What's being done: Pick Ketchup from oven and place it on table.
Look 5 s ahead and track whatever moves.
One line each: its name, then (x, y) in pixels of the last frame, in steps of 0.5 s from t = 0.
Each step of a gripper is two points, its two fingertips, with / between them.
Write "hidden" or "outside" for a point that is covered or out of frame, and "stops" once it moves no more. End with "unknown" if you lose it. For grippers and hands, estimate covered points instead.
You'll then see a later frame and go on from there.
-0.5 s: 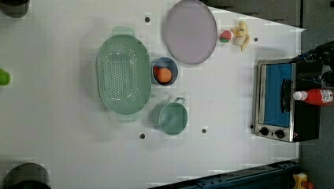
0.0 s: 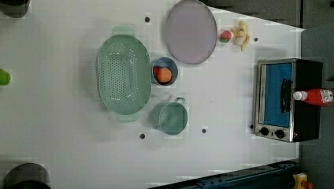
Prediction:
red ketchup bottle: (315, 97) (315, 97) (315, 97) (315, 97) (315, 97) (316, 100) (331, 82) (322, 61) (265, 70) (231, 90) (215, 101)
black robot gripper: outside outside outside outside (323, 87)/(320, 109) (323, 92)/(319, 110) outside outside (255, 59)/(266, 77) (231, 80)/(241, 94) (216, 91)/(225, 105)

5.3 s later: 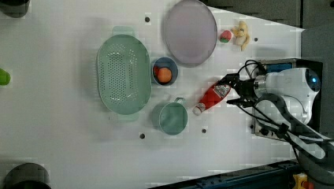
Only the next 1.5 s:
black robot gripper: (218, 82)/(226, 102) (257, 63)/(269, 85) (299, 45)/(309, 70) (311, 44)/(320, 70)

